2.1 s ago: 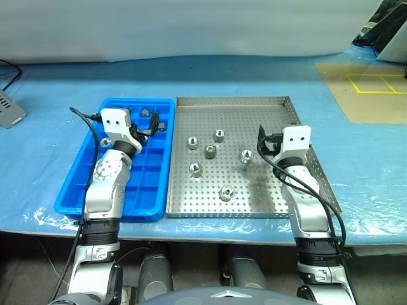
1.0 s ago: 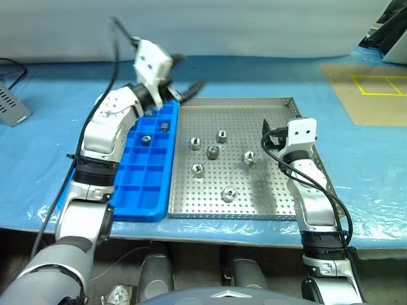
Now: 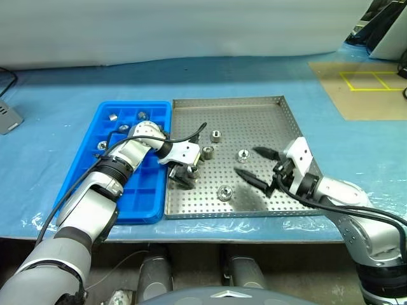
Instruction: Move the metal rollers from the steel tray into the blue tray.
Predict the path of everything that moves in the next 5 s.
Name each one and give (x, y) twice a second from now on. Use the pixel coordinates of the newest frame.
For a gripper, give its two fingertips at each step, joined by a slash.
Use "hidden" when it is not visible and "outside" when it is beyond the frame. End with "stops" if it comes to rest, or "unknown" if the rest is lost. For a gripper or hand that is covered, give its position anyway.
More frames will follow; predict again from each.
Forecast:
metal roller: (193, 172) (192, 172) (193, 172) (191, 170) (158, 144) (105, 153) (99, 154) (111, 158) (108, 163) hidden (84, 181)
metal roller: (225, 193) (224, 193) (225, 193) (223, 193) (223, 194) (237, 198) (246, 200) (243, 199) (238, 197) (231, 195) (221, 192)
metal roller: (189, 144) (189, 144) (189, 144) hidden (188, 144) (202, 143) hidden hidden (205, 142) (204, 143) hidden
metal roller: (208, 152) (207, 152) (208, 152) (206, 152) (206, 152) (223, 154) (233, 155) (229, 154) (225, 153) (216, 153) (204, 152)
metal roller: (244, 156) (242, 156) (243, 156) (241, 156) (242, 156) (256, 161) hidden hidden (259, 162) (251, 160) (239, 156)
metal roller: (216, 136) (215, 136) (216, 137) (214, 136) (214, 136) hidden hidden hidden (233, 138) (225, 137) (212, 136)
left gripper: (202, 159)/(194, 187) (200, 163)/(193, 184) (199, 167)/(195, 180) (198, 166)/(193, 182) (163, 135)/(163, 151) (107, 146)/(117, 156) (102, 147)/(111, 154) (120, 148)/(131, 157) (163, 134)/(170, 151) (198, 150)/(200, 169) (217, 171)/(212, 190)
right gripper: (234, 168)/(252, 149) (232, 180)/(248, 159) (228, 173)/(246, 154) (228, 171)/(245, 152) (205, 165)/(212, 137) (168, 159)/(164, 127) (152, 168)/(148, 134) (163, 165)/(160, 132) (185, 155)/(188, 124) (219, 158)/(231, 133) (244, 169)/(266, 149)

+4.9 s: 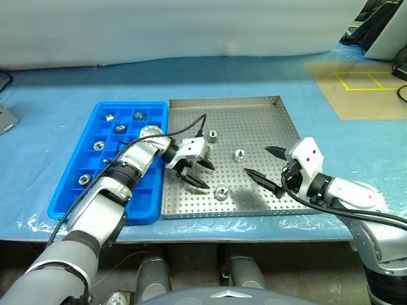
metal roller: (221, 193) (221, 191) (220, 191) (221, 182) (185, 166) (144, 154) (124, 154) (137, 137) (143, 146) (133, 149) hidden
metal roller: hidden hidden (182, 145) (182, 145) (192, 144) (205, 144) hidden hidden hidden (206, 142) (193, 143)
metal roller: (204, 152) hidden (200, 152) hidden hidden (222, 154) (238, 157) (234, 155) (232, 154) (224, 152) (211, 152)
metal roller: (240, 156) (236, 155) (236, 155) (236, 155) (246, 158) (259, 161) hidden hidden (267, 165) (259, 161) (247, 157)
metal roller: (212, 136) (209, 137) (208, 136) (208, 136) hidden hidden hidden hidden hidden (233, 138) (219, 136)
left gripper: (215, 170)/(210, 188) (226, 179)/(219, 198) (226, 184)/(218, 203) (226, 177)/(223, 191) (188, 161)/(189, 175) (145, 149)/(151, 163) (122, 150)/(133, 159) (132, 135)/(142, 144) (139, 140)/(155, 145) (184, 118)/(195, 137) (197, 126)/(197, 143)
right gripper: (244, 168)/(265, 148) (248, 172)/(271, 152) (250, 172)/(273, 152) (245, 173)/(266, 154) (214, 167)/(227, 143) (177, 159)/(179, 130) (163, 168)/(158, 137) (174, 168)/(171, 137) (177, 165)/(177, 135) (201, 152)/(209, 126) (212, 154)/(227, 129)

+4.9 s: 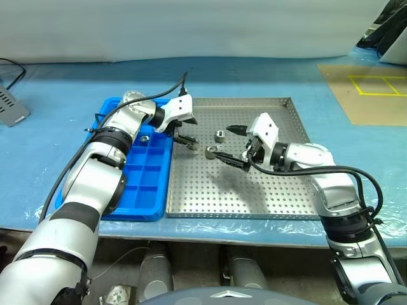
metal roller: hidden hidden hidden hidden hidden (99, 170) (117, 160) (123, 157) (123, 156) hidden hidden
metal roller: hidden hidden hidden hidden hidden (126, 151) (142, 145) (148, 143) (148, 143) (142, 144) hidden
metal roller: (193, 144) (193, 143) (193, 144) (191, 145) (186, 141) (156, 143) (120, 167) (114, 180) (132, 179) (128, 180) (108, 193)
metal roller: (211, 152) (211, 152) (211, 153) (209, 153) (207, 154) (216, 154) (233, 156) (238, 157) (238, 158) (233, 155) (212, 152)
metal roller: (247, 157) (247, 157) (246, 157) (245, 157) (244, 156) (253, 160) hidden hidden hidden (268, 166) hidden
left gripper: (197, 123)/(198, 142) (195, 135)/(193, 149) (196, 139)/(194, 153) (195, 141)/(194, 152) (193, 135)/(192, 148) (163, 135)/(165, 148) (122, 157)/(131, 171) (114, 171)/(125, 184) (118, 161)/(138, 177) (146, 130)/(162, 149) (185, 138)/(191, 159)
right gripper: (212, 152)/(226, 128) (215, 158)/(231, 134) (218, 158)/(235, 135) (219, 158)/(235, 135) (208, 150)/(223, 124) (180, 151)/(185, 121) (157, 160)/(155, 128) (153, 167)/(149, 134) (158, 165)/(155, 132) (171, 148)/(172, 117) (204, 151)/(217, 130)

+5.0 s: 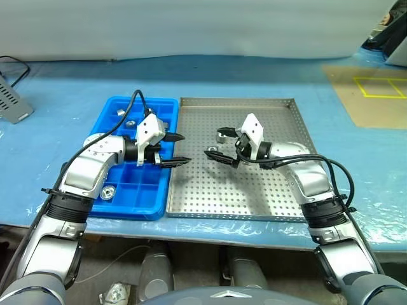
metal roller: (108, 193) (108, 193) (108, 192) (109, 192) (107, 193) (109, 192) (122, 184) (129, 180) (127, 181) (125, 182) hidden
metal roller: (212, 152) (212, 152) (212, 153) (210, 155) (208, 137) (186, 131) (163, 135) (159, 140) (166, 147) (172, 154) hidden
metal roller: hidden hidden (249, 158) (249, 158) (248, 158) (249, 160) hidden hidden hidden (266, 164) (252, 158)
left gripper: (185, 138)/(191, 159) (188, 140)/(194, 161) (185, 142)/(191, 162) (181, 143)/(189, 163) (175, 141)/(181, 161) (153, 144)/(165, 165) (122, 156)/(141, 174) (116, 156)/(136, 173) (132, 147)/(149, 165) (148, 138)/(163, 157) (188, 133)/(197, 153)
right gripper: (204, 151)/(217, 130) (201, 153)/(215, 135) (198, 159)/(214, 143) (198, 159)/(212, 148) (196, 141)/(206, 130) (175, 138)/(181, 124) (152, 144)/(156, 128) (151, 145)/(156, 129) (167, 143)/(173, 125) (183, 141)/(191, 120) (219, 148)/(232, 132)

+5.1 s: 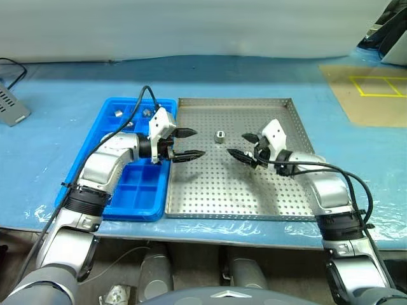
metal roller: hidden hidden hidden hidden (113, 161) (124, 156) (122, 156) (121, 157) (120, 157) hidden hidden
metal roller: hidden hidden hidden (124, 152) (138, 146) (148, 142) (146, 142) (145, 143) (144, 143) hidden hidden
metal roller: hidden hidden hidden (111, 191) (123, 183) (133, 178) (131, 179) (130, 179) (130, 180) (113, 189) (107, 193)
metal roller: hidden hidden hidden (161, 158) (173, 155) (182, 153) hidden hidden hidden (163, 157) (156, 159)
metal roller: (248, 157) (248, 157) (247, 156) (199, 136) (164, 141) (145, 142) (161, 157) (159, 161) (156, 166) (140, 171) (134, 173)
metal roller: (219, 137) (219, 137) (219, 137) hidden hidden (251, 141) (250, 141) (248, 140) (247, 140) hidden (219, 136)
left gripper: (197, 132)/(205, 152) (198, 133)/(206, 154) (197, 135)/(205, 156) (160, 134)/(172, 154) (127, 152)/(145, 170) (115, 161)/(136, 177) (120, 153)/(140, 169) (125, 150)/(143, 167) (132, 145)/(149, 163) (177, 125)/(191, 142) (188, 123)/(198, 142)
right gripper: (227, 149)/(242, 135) (235, 160)/(251, 149) (234, 158)/(247, 150) (187, 143)/(195, 129) (153, 151)/(157, 133) (135, 153)/(139, 135) (153, 165)/(158, 148) (150, 165)/(153, 146) (153, 159)/(155, 137) (195, 130)/(207, 115) (201, 133)/(216, 123)

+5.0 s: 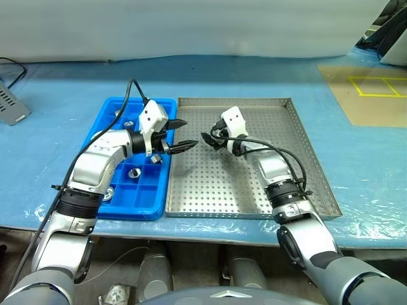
metal roller: (107, 193) (107, 193) (107, 193) (109, 192) (122, 184) (135, 177) (137, 176) (134, 177) (118, 186) hidden hidden
metal roller: (156, 159) (156, 158) (156, 158) (158, 158) hidden hidden hidden (183, 153) (166, 156) (158, 158) (159, 158)
metal roller: (134, 173) (134, 173) (134, 173) (135, 172) (148, 169) (161, 165) (163, 164) (160, 165) (144, 171) (136, 175) (137, 174)
metal roller: (219, 136) (219, 136) (218, 135) (209, 125) (186, 147) (163, 168) (171, 181) (171, 188) (157, 191) (150, 194) (151, 194)
left gripper: (188, 123)/(198, 142) (186, 125)/(198, 144) (179, 129)/(191, 147) (170, 130)/(182, 150) (146, 152)/(162, 171) (122, 173)/(142, 192) (127, 165)/(144, 184) (139, 149)/(154, 167) (168, 121)/(182, 137) (188, 116)/(202, 131) (186, 118)/(200, 133)
right gripper: (201, 133)/(216, 123) (211, 135)/(221, 125) (208, 134)/(218, 125) (196, 124)/(205, 116) (172, 151)/(177, 140) (148, 178)/(149, 164) (155, 180)/(155, 161) (171, 162)/(175, 141) (211, 120)/(228, 109) (226, 116)/(246, 110) (234, 126)/(255, 120)

